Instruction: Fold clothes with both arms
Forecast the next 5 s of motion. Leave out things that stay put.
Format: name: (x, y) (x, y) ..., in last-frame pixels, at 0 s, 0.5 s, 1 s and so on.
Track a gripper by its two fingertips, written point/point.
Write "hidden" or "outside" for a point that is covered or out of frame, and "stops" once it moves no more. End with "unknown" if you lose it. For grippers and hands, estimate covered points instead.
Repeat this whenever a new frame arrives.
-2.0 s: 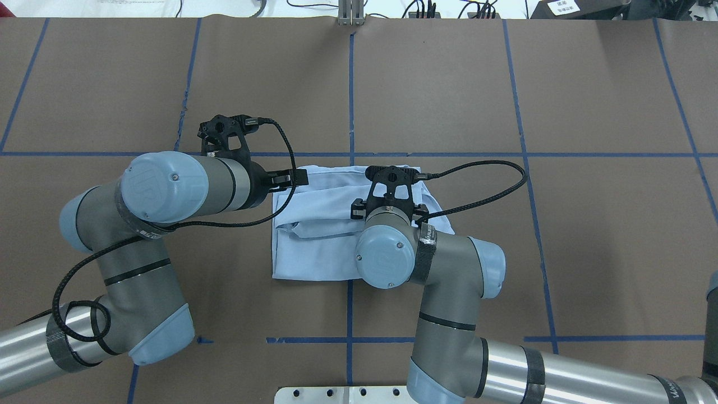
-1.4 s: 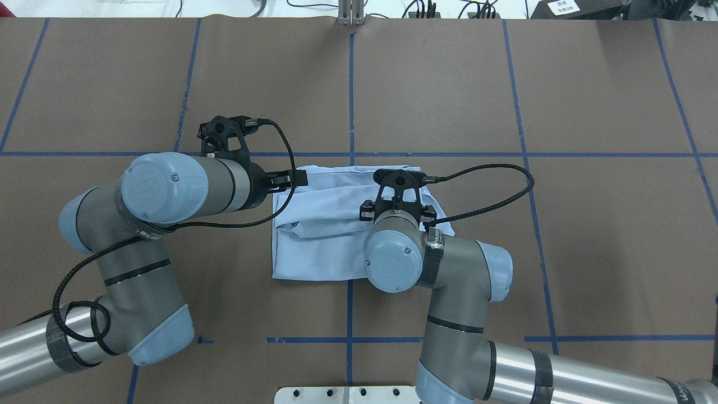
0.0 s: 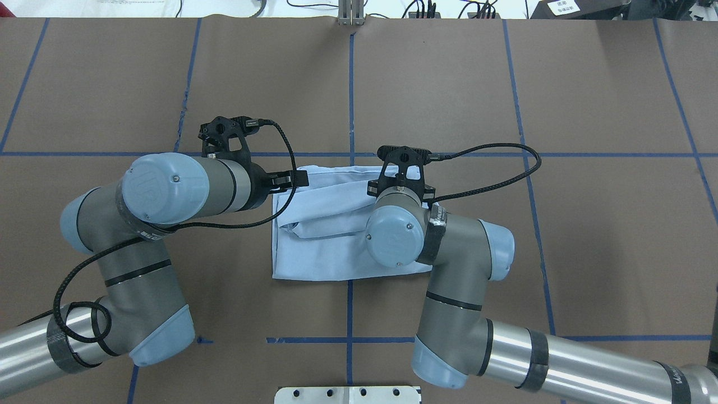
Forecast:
robot's left gripper: (260, 187)/(302, 181) (260, 188)/(302, 182) (259, 194)/(300, 188) (281, 202)/(316, 195) (296, 217)/(322, 210) (296, 221)/(322, 214) (294, 222)/(320, 215) (292, 222)/(318, 216) (302, 220)/(308, 218) (298, 204)/(299, 204) (289, 161)/(290, 161)
robot's right gripper: (402, 181)/(402, 181) (406, 154)/(406, 154) (384, 138)/(411, 141) (374, 130)/(416, 135) (380, 133)/(422, 137) stops

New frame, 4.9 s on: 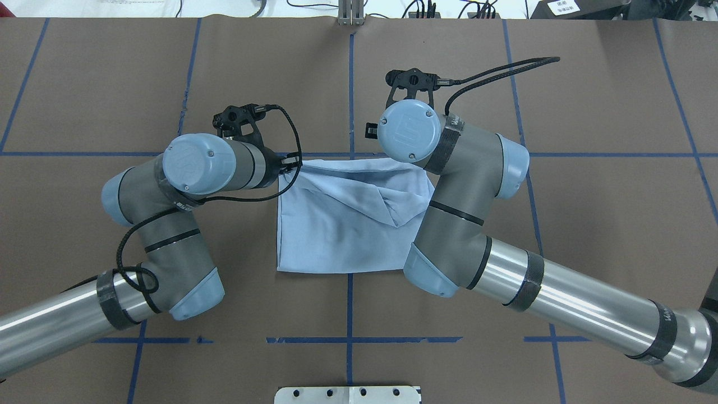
light blue shirt: (362, 215) (356, 207) (351, 200) (351, 200) (351, 200) (351, 200) (351, 200) (351, 200) (351, 199) (352, 196) (354, 191)
robot's left gripper: (288, 167)/(289, 167) (291, 144)/(291, 144) (274, 135)/(296, 132) (248, 132)/(286, 132) stops
robot's right gripper: (384, 134)/(425, 139) (383, 135)/(425, 140) (372, 144)/(415, 149) (359, 188)/(399, 188) (365, 203)/(395, 201) (367, 209)/(394, 207) (370, 207)/(388, 207) (378, 198)/(379, 198) (394, 162)/(394, 162) (411, 142)/(411, 142) (395, 126)/(418, 128)

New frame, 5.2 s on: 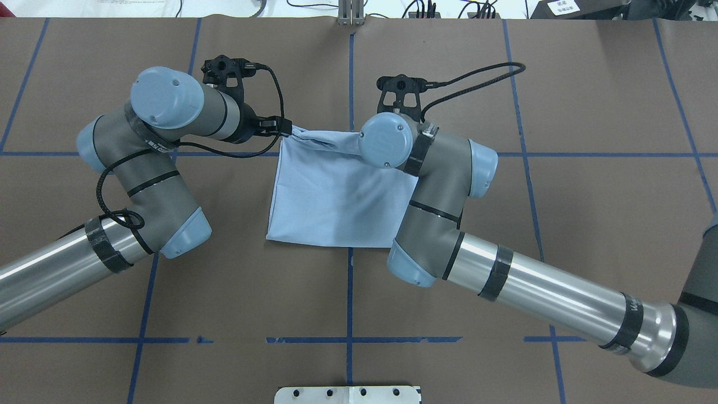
robot's left gripper: (254, 140)/(293, 139) (277, 162)/(315, 161) (285, 154)/(322, 153) (268, 126)/(305, 126) (263, 108)/(301, 109) (200, 95)/(243, 103) (44, 74)/(92, 98) outside outside outside outside
robot's right gripper: (390, 117)/(423, 118) (392, 97)/(434, 98) (394, 96)/(436, 97) (402, 101)/(445, 102) (405, 104)/(447, 105) (469, 96)/(512, 93) (611, 95)/(655, 85) outside outside outside outside

